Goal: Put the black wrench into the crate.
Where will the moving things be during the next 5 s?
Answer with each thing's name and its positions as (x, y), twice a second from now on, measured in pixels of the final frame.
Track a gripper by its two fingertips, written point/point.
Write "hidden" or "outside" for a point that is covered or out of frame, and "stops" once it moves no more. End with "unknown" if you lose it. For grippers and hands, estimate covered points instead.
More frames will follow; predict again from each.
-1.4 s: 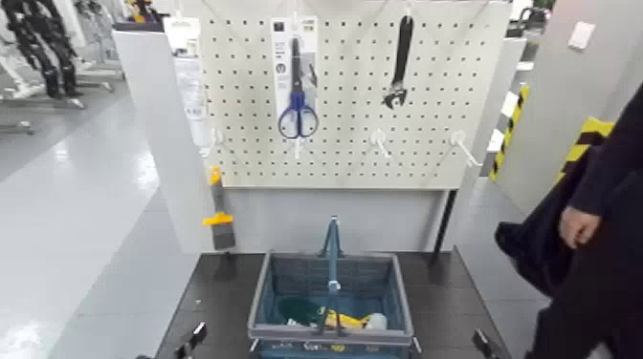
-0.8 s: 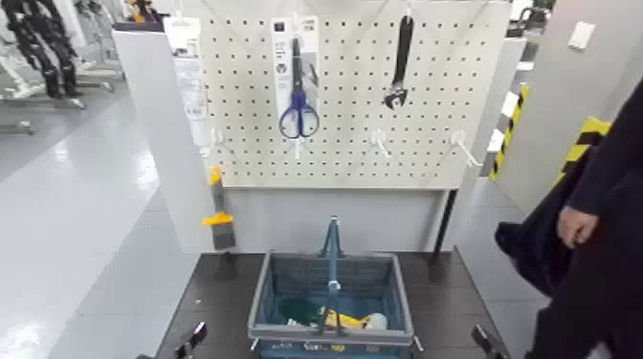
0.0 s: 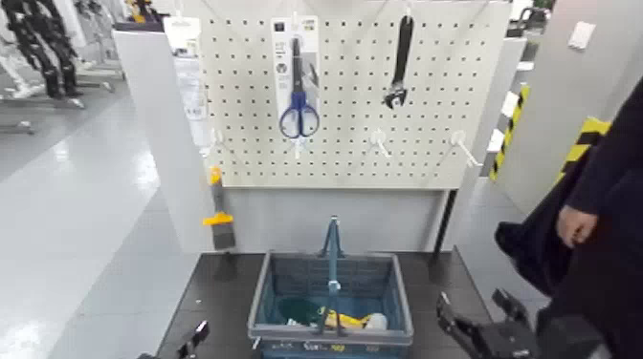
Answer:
black adjustable wrench: (401, 63) (401, 63) (401, 63) (401, 63) (401, 63) (401, 63) (401, 63) (401, 63) (401, 62) (401, 61) (404, 35)
robot's left gripper: (208, 329)/(260, 344) (211, 326)/(264, 342) (217, 322)/(269, 338) (222, 318)/(274, 335) (226, 314)/(277, 332) (229, 312)/(280, 330) stops
robot's right gripper: (441, 300)/(497, 293) (441, 244)/(493, 234) (440, 196)/(492, 183) (436, 157)/(485, 142) (426, 122)/(471, 106) (409, 94)/(450, 78) (396, 81)/(431, 64) (387, 73)/(408, 62) (390, 66)/(392, 65) (389, 64)/(391, 63) (392, 38)/(393, 36)

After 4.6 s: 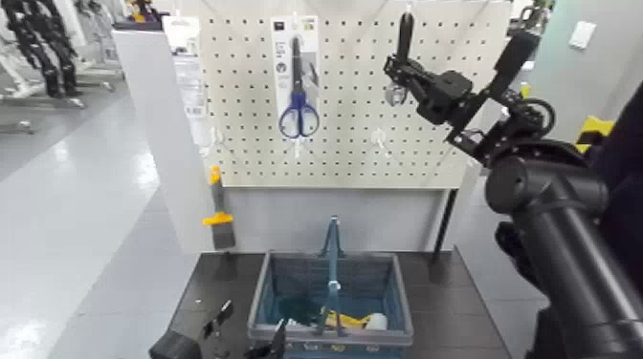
black adjustable wrench: (401, 60) (405, 29) (394, 45) (374, 109) (372, 159) (370, 208) (369, 253) (367, 296) hidden hidden hidden
yellow and white tool: (356, 321) (356, 321) (356, 321) (356, 321) (356, 321) (356, 321) (356, 321) (356, 321) (376, 320) stops
robot's right gripper: (389, 63)/(391, 62) (393, 31)/(395, 30) (379, 50)/(381, 49) (361, 114)/(363, 113) (362, 177)/(364, 177) (359, 228)/(361, 228) (359, 255)/(360, 254) (359, 272)/(367, 268) (357, 278)/(382, 267) (364, 274)/(394, 261) (400, 286)/(451, 279)

